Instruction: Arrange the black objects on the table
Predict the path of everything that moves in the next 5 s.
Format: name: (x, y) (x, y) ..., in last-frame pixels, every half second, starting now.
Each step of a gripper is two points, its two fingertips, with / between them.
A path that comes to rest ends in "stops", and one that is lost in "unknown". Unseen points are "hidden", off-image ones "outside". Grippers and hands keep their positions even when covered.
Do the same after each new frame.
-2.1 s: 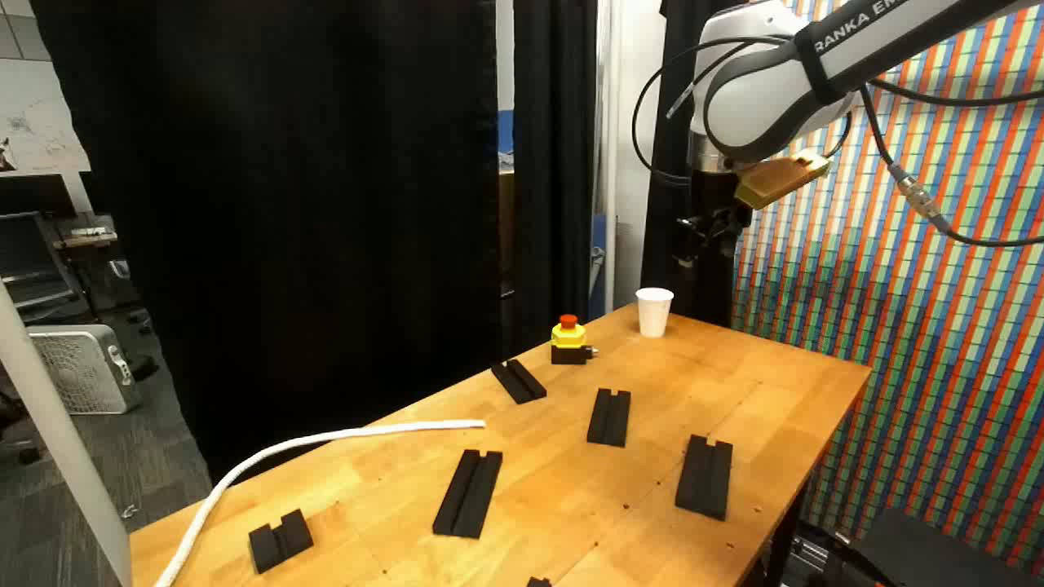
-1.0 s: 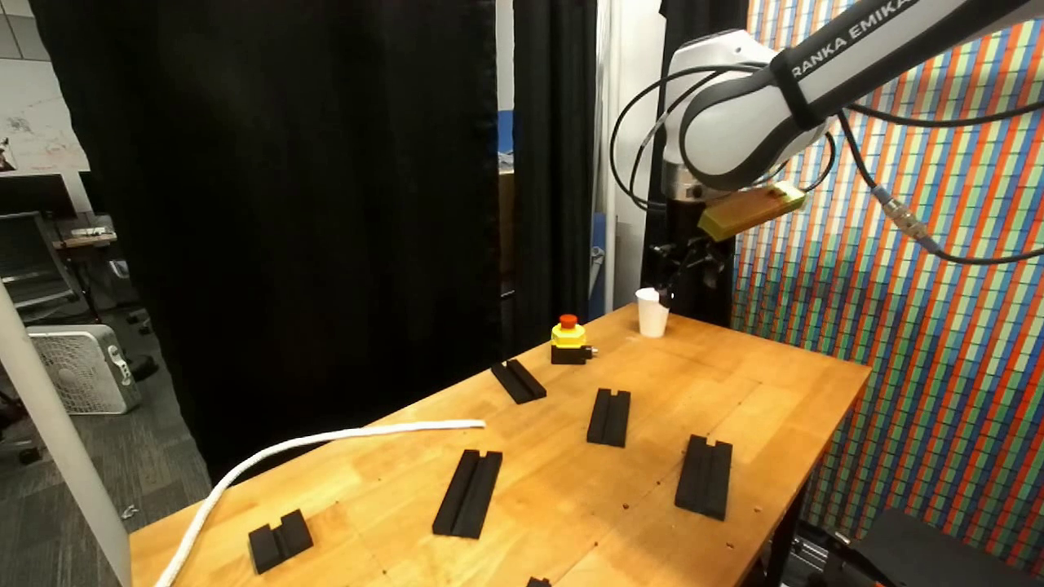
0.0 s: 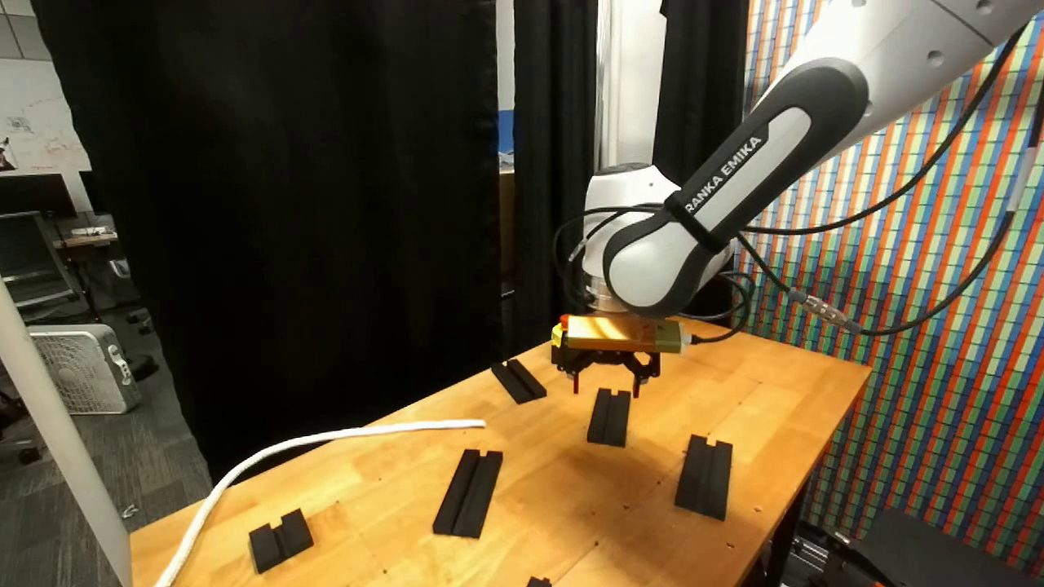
black grooved rail piece: (608, 417) (608, 417) (608, 417) (608, 418) (597, 430) (586, 448) (571, 480) stops
gripper: (634, 393)/(579, 390) (633, 410)/(583, 406) (633, 423)/(584, 419) (633, 427)/(584, 423) (620, 437)/(584, 431) (596, 467)/(561, 451) (573, 508)/(539, 486) (579, 514)/(538, 486) (592, 475)/(543, 450) (665, 419)/(608, 409) (727, 413)/(668, 414)

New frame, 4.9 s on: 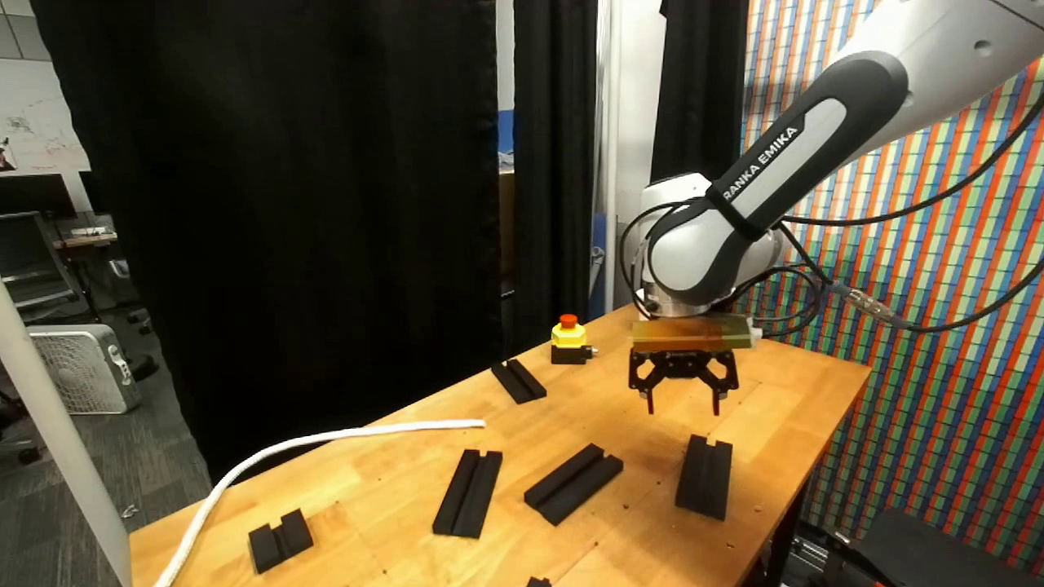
black grooved rail piece: (705, 478) (705, 478) (705, 478) (705, 478) (705, 478) (704, 478) (704, 478) (703, 477) (695, 473) (686, 465) (675, 444)
gripper: (713, 411)/(654, 411) (756, 432)/(696, 433) (740, 454)/(678, 446) (737, 462)/(675, 448) (734, 462)/(673, 445) (740, 467)/(679, 451) (743, 480)/(680, 465) (728, 487)/(677, 474) (715, 484)/(671, 470) (711, 478)/(668, 465) (696, 452)/(656, 438)

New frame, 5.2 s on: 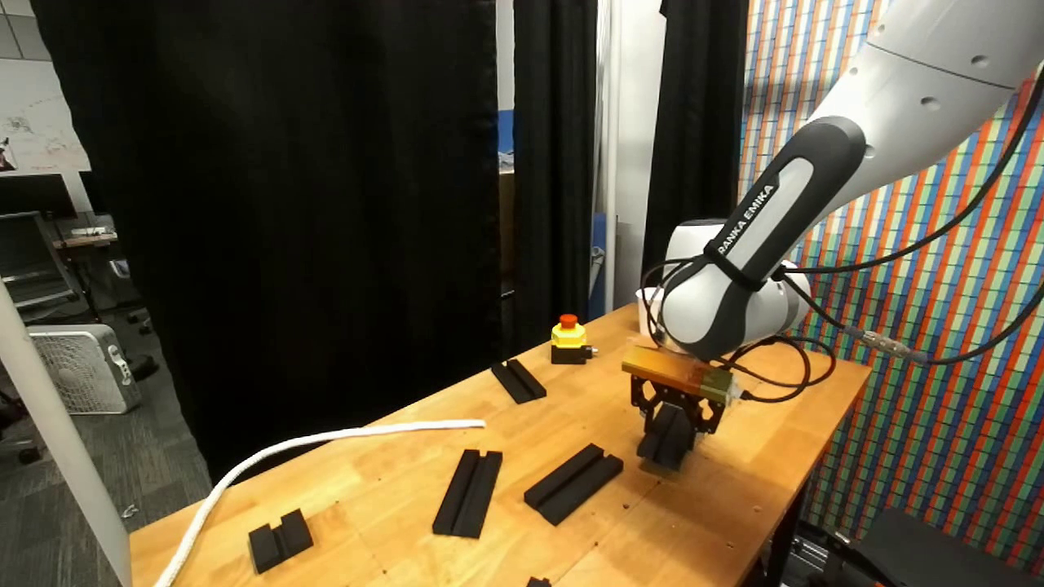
black grooved rail piece: (670, 435) (657, 432) (647, 432) (639, 432) (630, 432) (628, 434) (627, 436) (626, 437) (624, 438) (617, 436) (609, 434)
gripper: (689, 445)/(651, 431) (675, 445)/(640, 428) (661, 440)/(629, 422) (650, 438)/(618, 419) (648, 442)/(615, 425) (647, 442)/(613, 426) (645, 443)/(612, 428) (647, 447)/(613, 432) (645, 447)/(612, 431) (637, 444)/(605, 428) (630, 441)/(598, 426)

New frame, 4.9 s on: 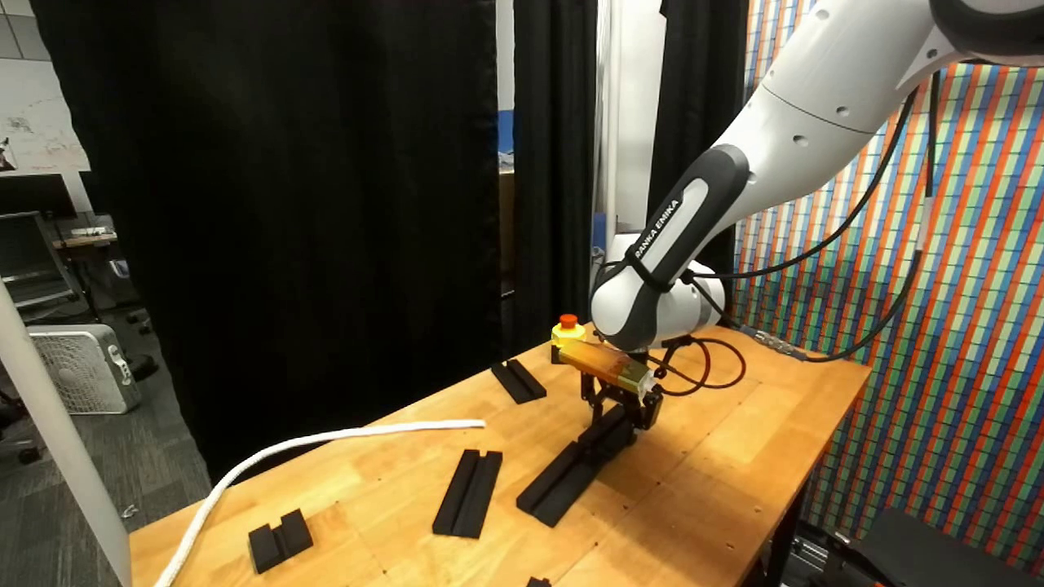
black grooved rail piece: (559, 483) (547, 487) (543, 489) stops
black grooved rail piece: (610, 434) (598, 434) (591, 433) stops
gripper: (631, 441)/(599, 426) (616, 443)/(584, 428) (610, 442)/(577, 429) (607, 441)/(574, 429) (606, 440)/(573, 428) (605, 439)/(571, 427) (604, 440)/(571, 429) (603, 442)/(570, 430) (603, 442)/(570, 430) (604, 444)/(569, 432) (603, 447)/(554, 435)

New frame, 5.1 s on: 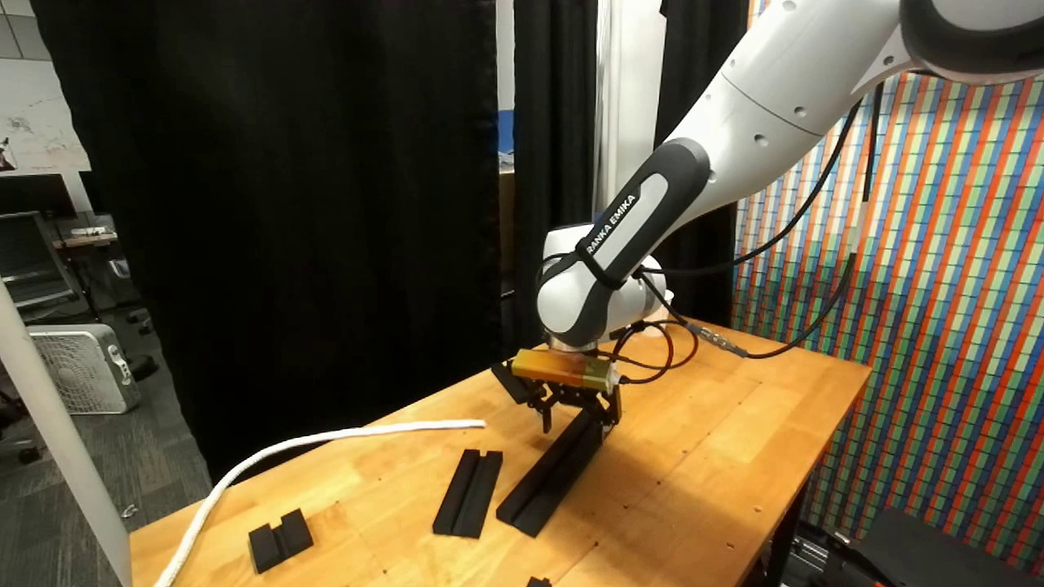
gripper: (600, 441)/(551, 431) (550, 406)/(495, 400) (505, 462)/(444, 455) (498, 490)/(438, 487) (487, 490)/(428, 486) (490, 486)/(432, 483) (492, 477)/(434, 476) (495, 477)/(437, 476) (500, 482)/(443, 483) (497, 487)/(450, 488) (496, 482)/(454, 483)

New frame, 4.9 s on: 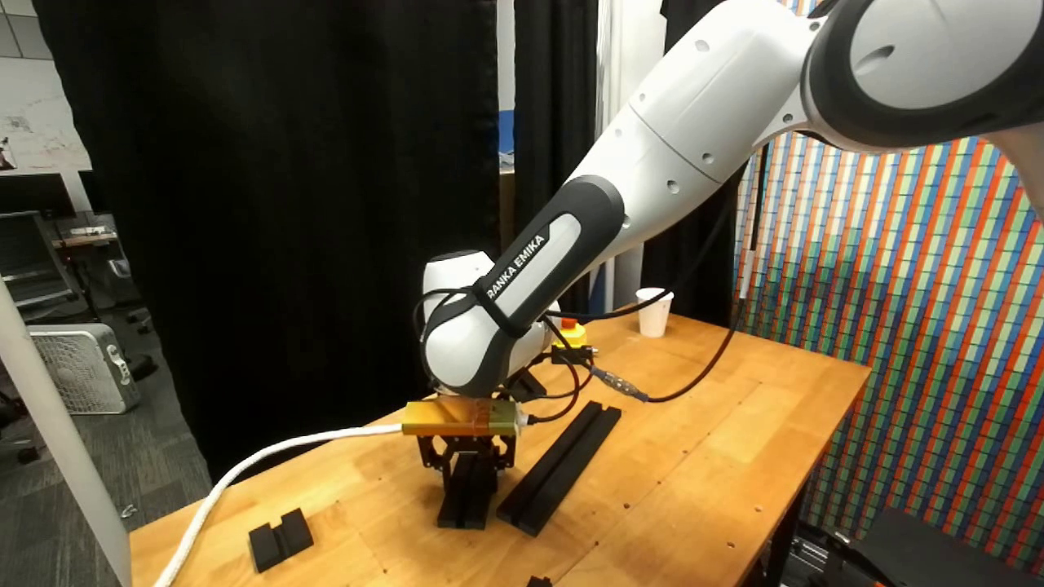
black grooved rail piece: (470, 488) (484, 444) (527, 380) (569, 374) (612, 369) (615, 378) (617, 384) stops
gripper: (494, 486)/(453, 487) (504, 445)/(466, 444) (547, 380)/(513, 377) (600, 362)/(568, 360) (629, 369)/(597, 365) (637, 384)/(605, 378) stops

